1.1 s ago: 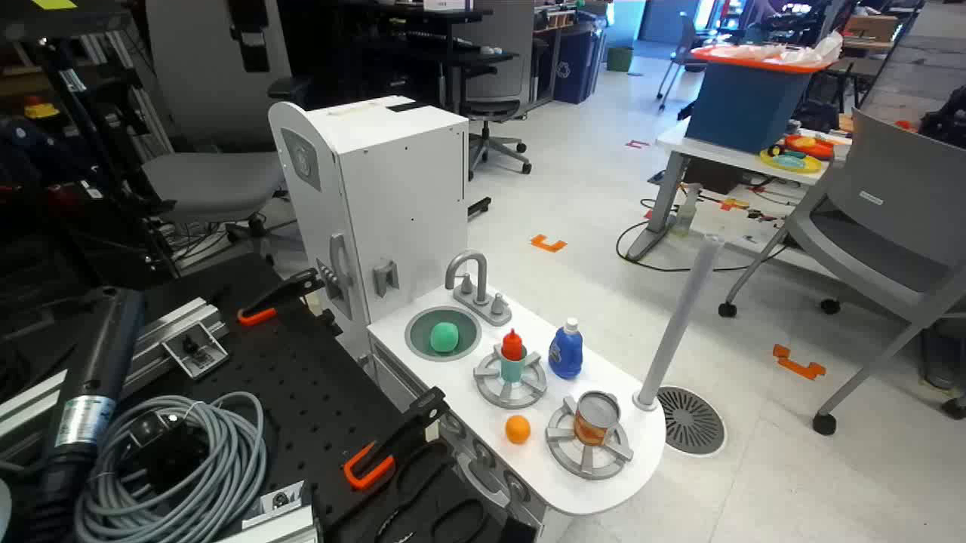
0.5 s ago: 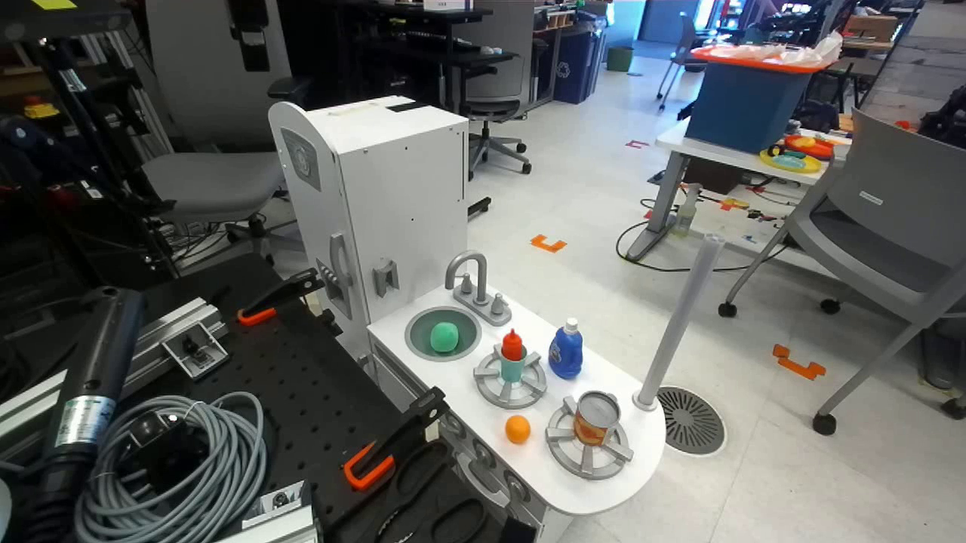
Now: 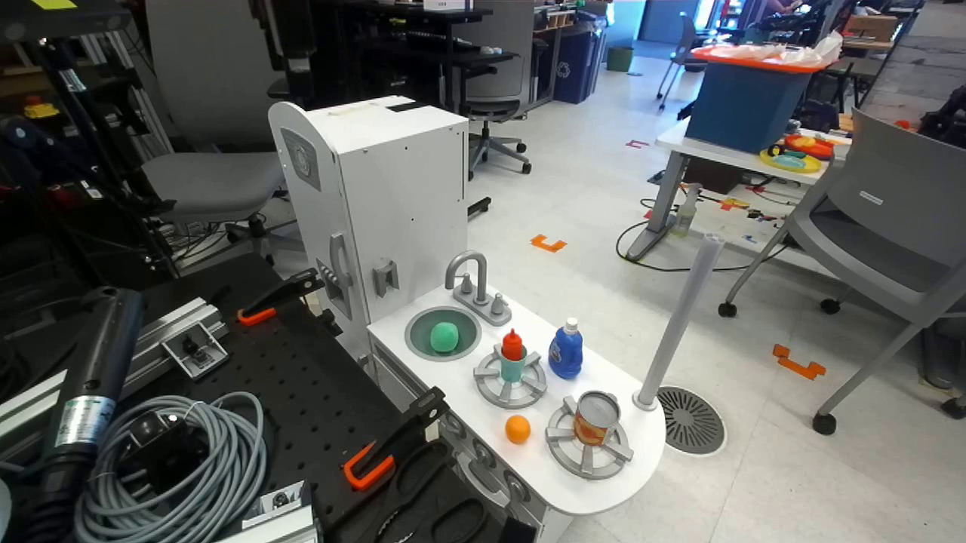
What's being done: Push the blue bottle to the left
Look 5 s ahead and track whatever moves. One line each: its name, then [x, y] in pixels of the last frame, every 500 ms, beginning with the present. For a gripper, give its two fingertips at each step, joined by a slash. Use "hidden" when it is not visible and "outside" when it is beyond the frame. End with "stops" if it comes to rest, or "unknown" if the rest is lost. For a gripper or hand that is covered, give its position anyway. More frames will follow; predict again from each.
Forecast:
blue bottle: [566, 351] [566, 351] [566, 351] [566, 351] [566, 351] [566, 351] [566, 351] [566, 351] [566, 352] [567, 352] [552, 335]
robot gripper: [300, 81]/[278, 71] [406, 153]/[376, 135] [512, 225]/[475, 199] [568, 287]/[534, 254] [589, 317]/[560, 283] [593, 310]/[568, 279] [585, 319]/[562, 289] [575, 332]/[554, 304] [574, 339]/[558, 316] [569, 332]/[563, 322] [554, 317]/[548, 307]

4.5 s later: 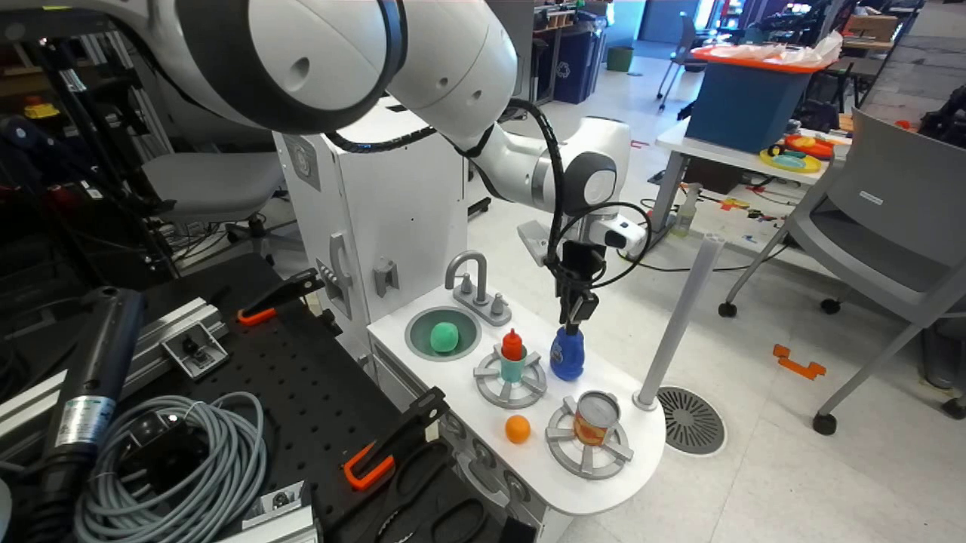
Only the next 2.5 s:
blue bottle: [568, 353] [553, 336] [538, 320] [527, 306] stops
robot gripper: [571, 333]/[565, 323] [555, 318]/[549, 308] [540, 303]/[533, 294] [528, 292]/[519, 281] [526, 295]/[509, 277] [524, 299]/[500, 273]

